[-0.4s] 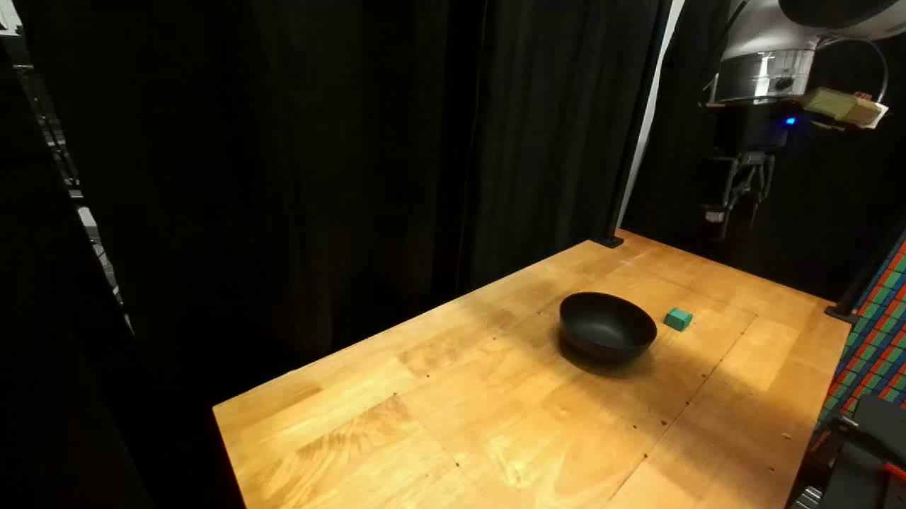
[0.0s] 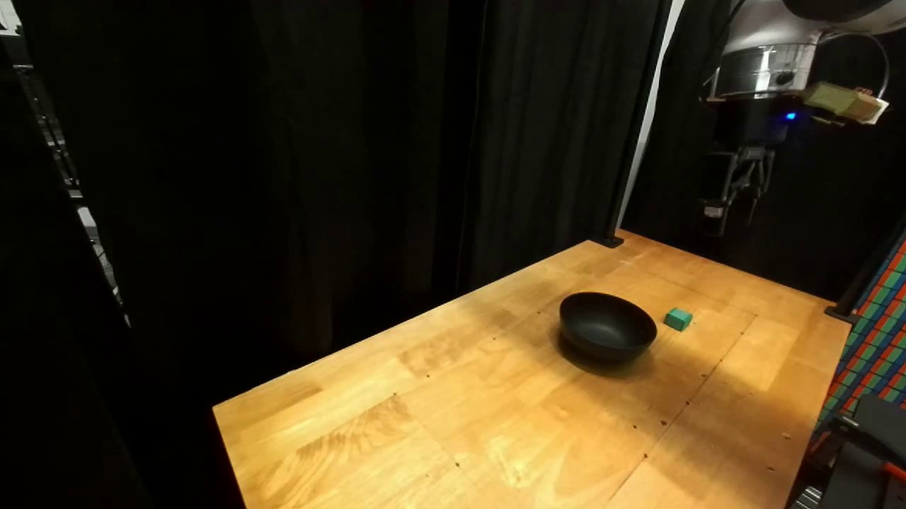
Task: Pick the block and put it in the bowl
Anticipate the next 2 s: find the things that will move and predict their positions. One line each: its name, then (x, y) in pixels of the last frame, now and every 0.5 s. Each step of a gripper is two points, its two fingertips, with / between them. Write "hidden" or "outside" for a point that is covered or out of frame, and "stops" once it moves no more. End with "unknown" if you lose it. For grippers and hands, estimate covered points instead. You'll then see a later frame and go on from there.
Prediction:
gripper: (740, 226)/(715, 235) (715, 254)/(675, 258) (703, 293)/(658, 290) (698, 321)/(653, 313) (682, 322)/(661, 318)

